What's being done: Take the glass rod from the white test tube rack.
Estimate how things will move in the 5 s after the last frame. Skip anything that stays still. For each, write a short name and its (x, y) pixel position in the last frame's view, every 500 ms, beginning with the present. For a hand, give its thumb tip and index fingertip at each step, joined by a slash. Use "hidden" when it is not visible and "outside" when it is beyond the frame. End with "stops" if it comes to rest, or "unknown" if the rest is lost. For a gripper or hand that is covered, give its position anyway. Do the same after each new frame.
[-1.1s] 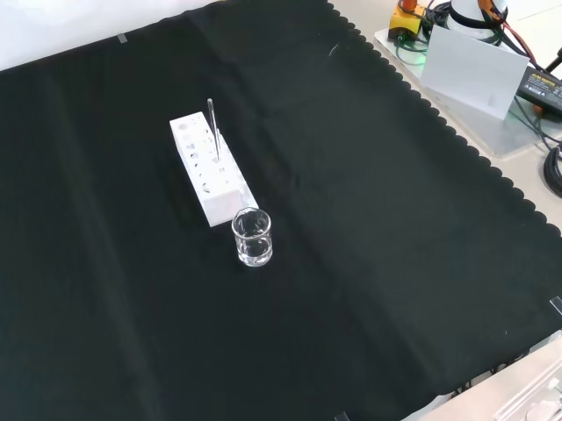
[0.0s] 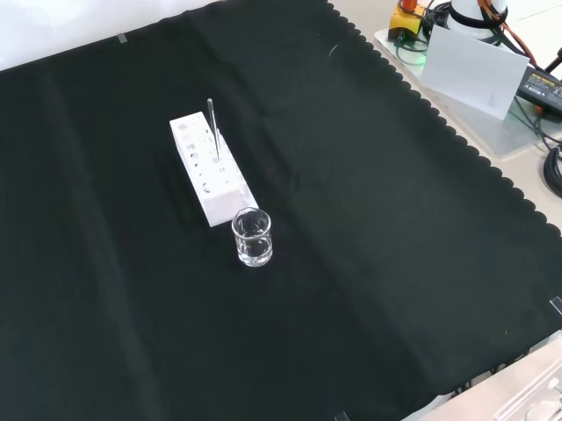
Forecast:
white and black robot hand: outside outside outside outside outside (271, 11)/(191, 0) (255, 32)/(177, 18) (245, 54)/(169, 42) (242, 70)/(169, 63) (242, 84)/(173, 81) (240, 95)/(179, 97)

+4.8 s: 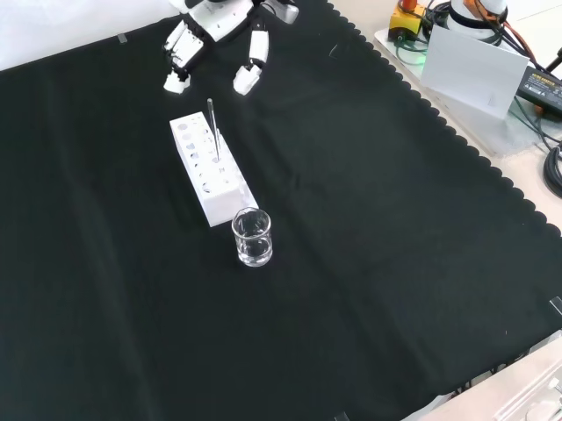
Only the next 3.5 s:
clear glass rod: (216, 141) (216, 141) (215, 141) (214, 141) (213, 140) (212, 138) (212, 121) (223, 118)
white and black robot hand: (241, 91)/(175, 90) (239, 101)/(185, 106) (231, 104)/(191, 109) (223, 107)/(196, 112) (215, 111)/(201, 115) (214, 111)/(201, 115) (216, 95)/(202, 101) (234, 91)/(219, 99)

